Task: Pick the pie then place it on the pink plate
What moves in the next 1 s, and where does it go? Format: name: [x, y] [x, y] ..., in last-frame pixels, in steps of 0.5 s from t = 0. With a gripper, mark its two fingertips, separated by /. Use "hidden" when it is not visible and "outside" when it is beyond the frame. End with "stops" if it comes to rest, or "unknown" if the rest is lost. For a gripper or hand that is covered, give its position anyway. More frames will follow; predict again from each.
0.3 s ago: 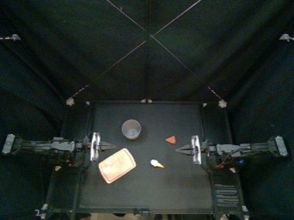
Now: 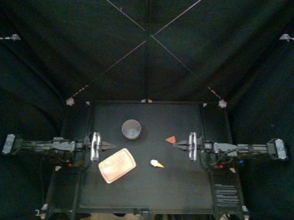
right gripper: [172, 145]/[172, 145] [171, 126]/[171, 125] [167, 133]/[170, 123]

